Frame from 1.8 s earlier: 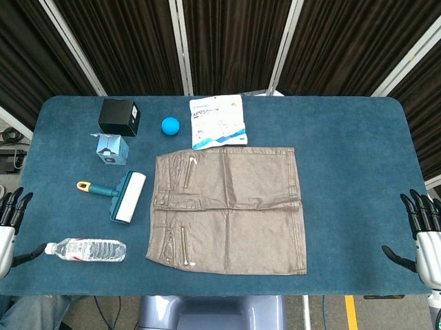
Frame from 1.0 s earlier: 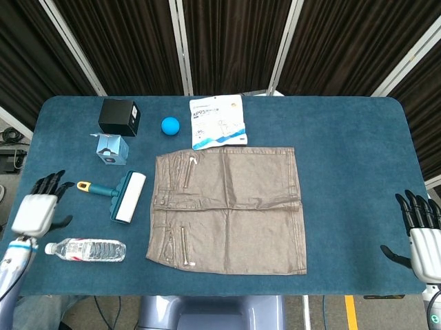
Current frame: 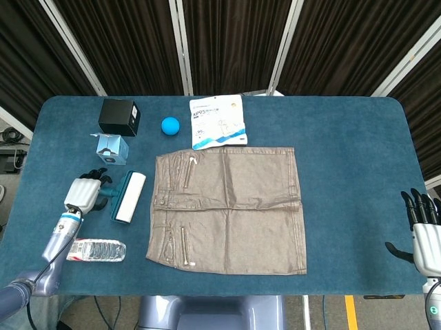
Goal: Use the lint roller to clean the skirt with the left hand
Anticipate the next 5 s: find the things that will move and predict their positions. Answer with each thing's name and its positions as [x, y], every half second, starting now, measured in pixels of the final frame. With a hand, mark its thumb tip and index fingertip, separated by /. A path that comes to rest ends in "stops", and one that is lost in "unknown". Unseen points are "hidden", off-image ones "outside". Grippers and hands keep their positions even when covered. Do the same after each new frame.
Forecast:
teal lint roller with white roll: [118, 195] [118, 195] [119, 195] [133, 184] [143, 180] [162, 190] [184, 201] [214, 219] [228, 226] [199, 206] [173, 190]
left robot hand: [107, 199]/[112, 181] [110, 198]/[114, 185] [112, 197]/[114, 188] [123, 187]/[129, 175] [135, 182]/[143, 169] [160, 192]/[167, 179] [186, 203]/[192, 190] [216, 221]/[218, 204] [231, 227]/[230, 208] [201, 208]/[203, 193] [175, 193]/[180, 179]
right robot hand: [386, 243]/[402, 192] [386, 243]/[402, 192] [386, 243]/[402, 192] [387, 241]/[404, 191] [390, 240]/[409, 190] [395, 239]/[416, 189] [399, 238]/[423, 188] [404, 237]/[432, 188] [409, 237]/[440, 188] [407, 238]/[436, 188] [405, 239]/[432, 189]

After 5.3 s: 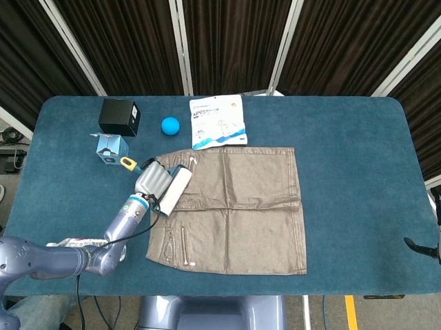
teal lint roller with white roll: [162, 184] [197, 201] [222, 217] [203, 207] [159, 184] [173, 189] [220, 214] [207, 206] [174, 196] [138, 188] [123, 193]
left robot hand: [164, 187]/[170, 173] [198, 204]/[200, 189] [223, 219]/[223, 202] [205, 209]/[206, 193] [161, 187]/[166, 173] [176, 192]/[177, 176] [222, 217]/[223, 199] [208, 209]/[210, 192] [175, 199]/[177, 184] [138, 193]/[141, 179] [123, 196]/[127, 182]
right robot hand: [404, 239]/[431, 189] [408, 239]/[437, 190] [412, 239]/[440, 190] [412, 238]/[440, 190] [411, 238]/[440, 190] [413, 238]/[440, 190] [419, 238]/[440, 190] [417, 238]/[440, 190] [413, 239]/[440, 190] [410, 240]/[440, 190] [405, 241]/[435, 189]

